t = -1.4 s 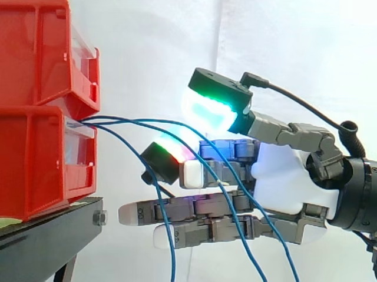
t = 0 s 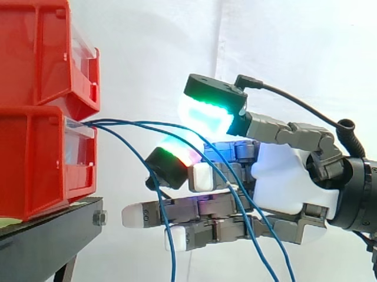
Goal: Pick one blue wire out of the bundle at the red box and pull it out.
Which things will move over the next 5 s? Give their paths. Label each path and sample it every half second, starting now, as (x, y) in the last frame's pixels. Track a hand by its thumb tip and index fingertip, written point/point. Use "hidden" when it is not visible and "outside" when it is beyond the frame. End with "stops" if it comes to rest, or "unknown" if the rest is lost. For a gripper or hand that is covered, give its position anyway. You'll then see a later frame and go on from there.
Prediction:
blue wire: (214, 150) (215, 149) (215, 140) (220, 128) (233, 122) (247, 117) (248, 132) (243, 157) (240, 164) stops
five-fingered robot hand: (197, 129)/(186, 141) (198, 130)/(187, 140) (199, 122)/(188, 131) (207, 113)/(194, 120) (227, 112)/(214, 118) (246, 110)/(235, 116) (256, 131)/(243, 136) (262, 165)/(249, 167) (265, 174)/(252, 175) stops

